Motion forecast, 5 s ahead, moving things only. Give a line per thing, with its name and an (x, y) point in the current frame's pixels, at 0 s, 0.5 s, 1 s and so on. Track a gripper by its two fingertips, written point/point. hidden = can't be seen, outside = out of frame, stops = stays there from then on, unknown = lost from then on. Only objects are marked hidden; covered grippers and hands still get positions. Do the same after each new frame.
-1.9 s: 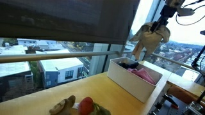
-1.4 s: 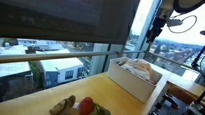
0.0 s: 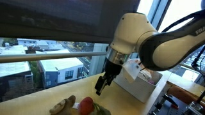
red plush radish with green leaves: (93, 109) (91, 108) (90, 107) (106, 86) (123, 65) (131, 59) (133, 62) (135, 64) hidden hidden hidden
brown plush animal: (63, 110) (63, 110) (63, 110) (63, 110) (63, 110) (63, 110) (63, 110) (63, 110) (58, 111) (54, 112) (51, 113)
gripper: (108, 84)/(99, 93) (93, 94)/(82, 105) (87, 98)/(81, 104) (95, 82)/(93, 83) (119, 57)/(117, 57) (140, 50)/(138, 51) (143, 53)/(137, 54) (129, 59)/(120, 64) (106, 82)/(94, 91) (85, 97)/(71, 109) (71, 106)/outside

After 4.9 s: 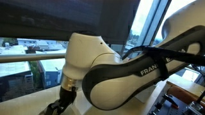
brown plush animal: (51, 113) hidden hidden hidden hidden hidden (54, 109) stops
gripper: (74, 105)/outside (67, 103)/outside (63, 107)/outside outside outside outside (77, 83)/(77, 83) (91, 67)/(89, 68) (92, 84)/(81, 91) (90, 100)/outside (85, 103)/outside

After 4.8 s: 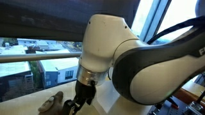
brown plush animal: (54, 109) (54, 109) (54, 109) (55, 109) (58, 108) (60, 106) (62, 102) (76, 78) (105, 57) (133, 54) (148, 66)
gripper: (88, 103)/outside (82, 103)/outside (79, 103)/outside (78, 105)/(67, 114) (71, 112)/(69, 113) (70, 112)/(69, 113) (70, 101)/(69, 102) (83, 74)/(82, 74) (112, 51)/(111, 52) (140, 50)/(140, 50) (157, 54)/(155, 54)

